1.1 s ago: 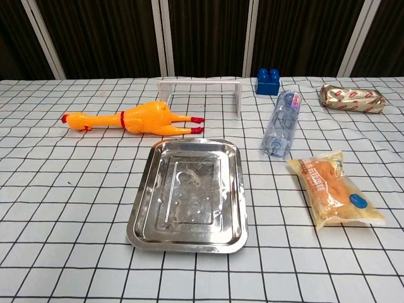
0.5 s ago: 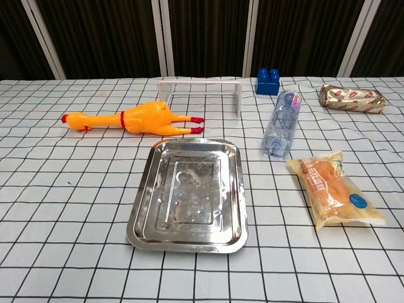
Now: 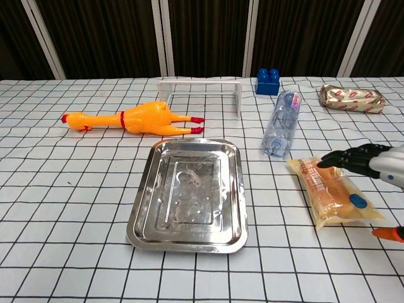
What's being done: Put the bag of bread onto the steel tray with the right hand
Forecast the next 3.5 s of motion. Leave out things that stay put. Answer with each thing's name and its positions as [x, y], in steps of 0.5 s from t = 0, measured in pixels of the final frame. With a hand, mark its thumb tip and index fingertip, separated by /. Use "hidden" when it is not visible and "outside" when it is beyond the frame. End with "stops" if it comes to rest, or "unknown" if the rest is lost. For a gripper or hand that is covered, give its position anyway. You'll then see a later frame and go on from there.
bag of bread: [333, 190] [330, 189] [330, 191] [303, 196] [240, 187] [209, 184] [218, 196] [213, 198]
right robot hand: [373, 232]/[318, 165] [343, 217]/[297, 161] [333, 215]/[308, 184] [307, 222]/[278, 188] [242, 211]/[214, 176] [213, 200]/[176, 149] [245, 189]/[197, 116] outside

